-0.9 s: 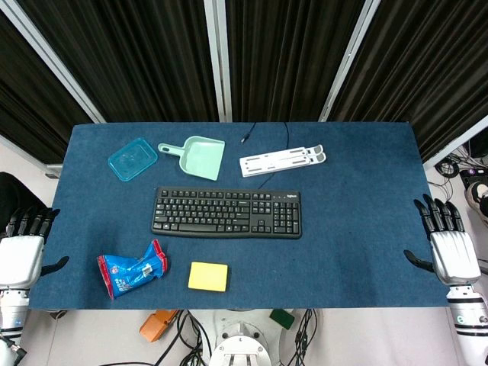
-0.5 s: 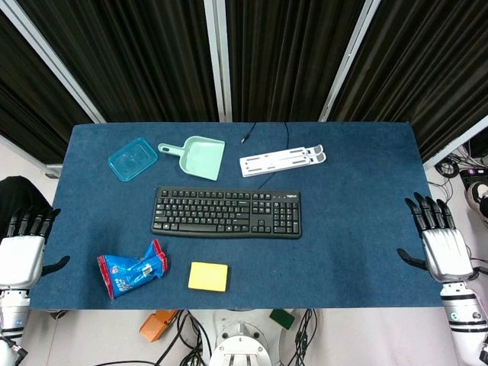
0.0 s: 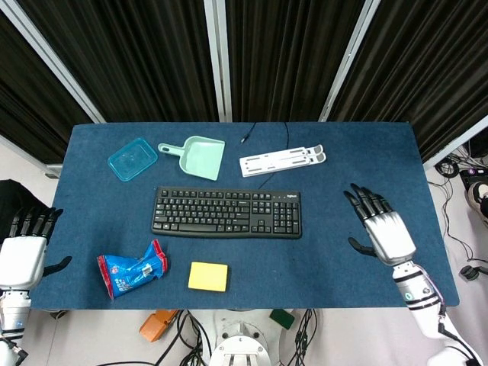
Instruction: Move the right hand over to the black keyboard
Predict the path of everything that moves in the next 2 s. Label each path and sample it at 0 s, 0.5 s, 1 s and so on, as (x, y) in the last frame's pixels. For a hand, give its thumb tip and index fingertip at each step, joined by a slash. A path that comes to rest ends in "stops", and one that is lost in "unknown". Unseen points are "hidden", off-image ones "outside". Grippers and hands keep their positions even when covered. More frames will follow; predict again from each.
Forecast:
right robot hand: (349, 239)/(345, 192) (302, 231)/(287, 204) (256, 234)/(238, 219) (255, 239)/(239, 222) (264, 236)/(245, 213)

